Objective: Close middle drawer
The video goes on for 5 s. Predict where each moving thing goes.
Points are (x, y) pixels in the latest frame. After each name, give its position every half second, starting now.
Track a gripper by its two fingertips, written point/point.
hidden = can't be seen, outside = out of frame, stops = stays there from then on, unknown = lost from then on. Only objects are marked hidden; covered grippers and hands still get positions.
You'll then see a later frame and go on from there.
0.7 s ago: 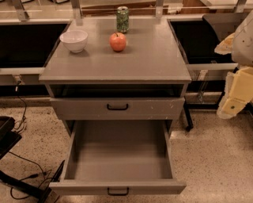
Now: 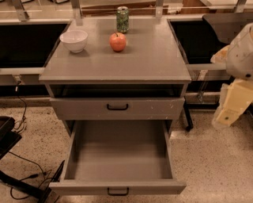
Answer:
robot gripper: (211, 60)/(216, 125) (208, 89)/(204, 158) (204, 119)/(191, 191) (203, 160)/(195, 200) (196, 177)/(191, 201) (187, 186)/(184, 201) (177, 201)/(177, 201) (164, 200)/(164, 201) (152, 197)/(151, 201) (150, 197)/(149, 201) (149, 195)/(148, 198)

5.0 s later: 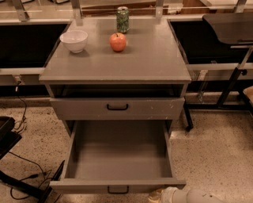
gray drawer with black handle: (119, 153) (119, 147) (119, 141) (119, 135) (119, 130) (119, 122) (120, 118) (120, 117) (120, 116) (120, 116) (120, 114)
robot gripper: (149, 195)/(148, 198) (148, 186)/(147, 190) (148, 178)/(147, 181) (149, 170)/(148, 172) (148, 161)/(148, 163) (149, 154)/(149, 157) (150, 144)/(150, 147) (151, 140)/(150, 143) (151, 139)/(151, 141) (152, 138)/(149, 144) (154, 135)/(147, 149)

